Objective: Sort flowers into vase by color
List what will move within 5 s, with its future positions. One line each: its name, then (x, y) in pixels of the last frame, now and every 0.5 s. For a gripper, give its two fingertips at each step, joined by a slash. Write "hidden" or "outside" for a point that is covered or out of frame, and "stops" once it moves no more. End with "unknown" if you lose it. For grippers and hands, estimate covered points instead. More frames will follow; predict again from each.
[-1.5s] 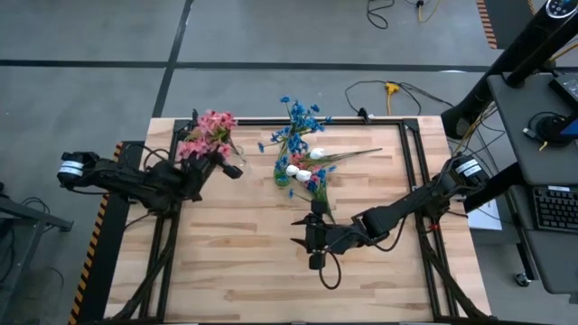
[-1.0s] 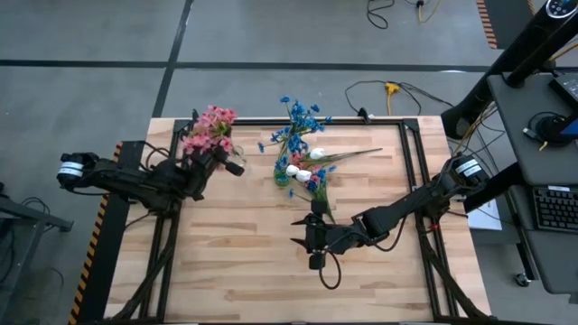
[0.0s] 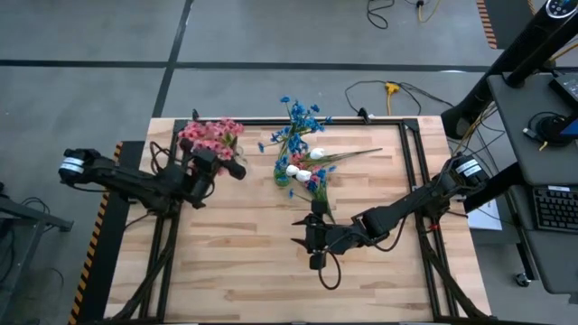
robot's left gripper: (222, 130)/(235, 136) (214, 135)/(231, 143) (213, 133)/(231, 140) (217, 131)/(235, 139) (221, 132)/(239, 141) (223, 132)/(241, 141) (221, 131)/(246, 144) (216, 132)/(243, 144) (222, 130)/(250, 142) (226, 126)/(255, 139) (221, 122)/(251, 133)

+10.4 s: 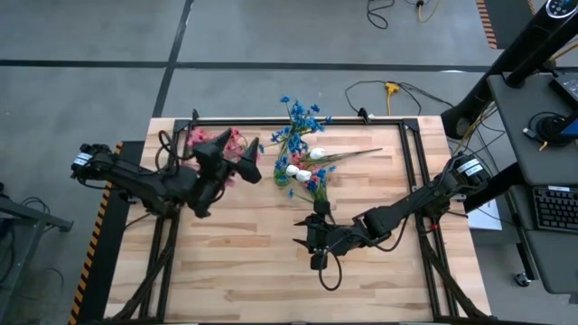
robot's left gripper: (232, 128)/(257, 137) (241, 131)/(263, 143) (235, 134)/(254, 148) (228, 136)/(243, 150) (219, 132)/(228, 139) (220, 132)/(228, 139) (219, 131)/(229, 141) (223, 130)/(238, 152) (234, 141)/(248, 165) (227, 138)/(237, 156) (224, 135)/(231, 149)
robot's right gripper: (293, 238)/(294, 226) (293, 237)/(293, 224) (293, 237)/(294, 224) (293, 237)/(294, 224) (293, 237)/(294, 224) (295, 233)/(297, 219) (277, 198)/(279, 183) (271, 171)/(274, 157) (272, 173)/(275, 159) (261, 170)/(264, 155) (235, 161)/(240, 138)

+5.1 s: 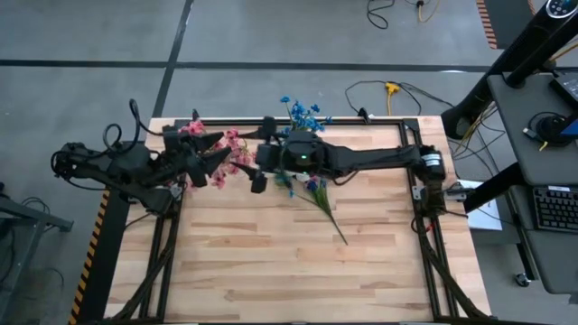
robot's left gripper: (223, 134)/(231, 148) (222, 131)/(229, 144) (228, 131)/(234, 144) (228, 130)/(234, 144) (230, 132)/(234, 146) (228, 130)/(233, 146) (225, 134)/(232, 151) (218, 129)/(221, 143) (220, 128)/(223, 141) (226, 126)/(227, 139) (233, 127)/(233, 141)
robot's right gripper: (230, 161)/(235, 138) (217, 165)/(221, 141) (215, 166)/(219, 143) (215, 161)/(217, 144) (216, 155)/(217, 146) (217, 147)/(217, 145) (217, 146)/(217, 146) (218, 145)/(218, 145) (216, 156)/(217, 145) stops

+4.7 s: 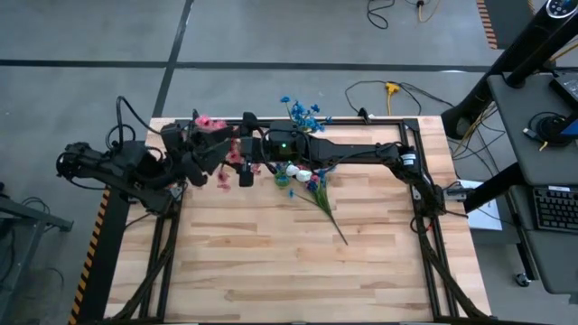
robot's left gripper: (232, 127)/(233, 141) (232, 127)/(233, 141) (225, 124)/(224, 138) (217, 118)/(213, 131) (207, 113)/(200, 124) (210, 116)/(206, 135) (212, 119)/(208, 139) (216, 131)/(207, 158) (214, 132)/(205, 155) (211, 132)/(199, 152) (207, 130)/(193, 148)
robot's right gripper: (216, 160)/(217, 139) (216, 153)/(216, 144) (216, 149)/(216, 149) (217, 150)/(217, 150) (217, 149)/(217, 149) (217, 147)/(217, 147) (217, 148)/(217, 147) (218, 144)/(218, 144) (219, 140)/(219, 140) stops

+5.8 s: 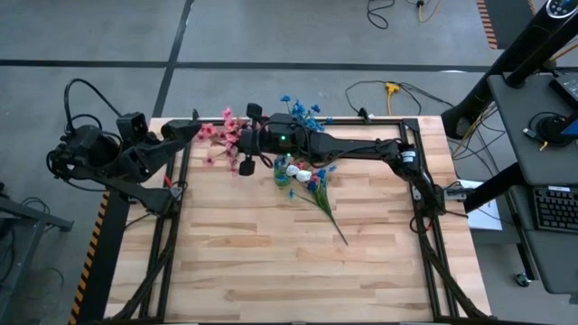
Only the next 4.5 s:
pink flower sprig: (224, 137) (224, 138) (226, 142) (228, 146) (229, 148) (229, 148) (231, 148) (235, 147) stops
robot's left gripper: (200, 127)/(183, 144) (200, 127)/(186, 145) (201, 127)/(187, 146) (202, 129)/(190, 149) (202, 129)/(191, 150) (210, 132)/(207, 158) (213, 130)/(217, 154) (216, 137)/(222, 161) (229, 157)/(232, 175) (245, 192)/(245, 196)
robot's right gripper: (221, 137)/(221, 137) (221, 137)/(221, 137) (221, 141)/(222, 133) (220, 144)/(223, 128) (223, 145)/(227, 124) (225, 149)/(230, 124) (222, 151)/(228, 125) (230, 154)/(234, 125) (263, 167)/(264, 137) (285, 171)/(284, 141)

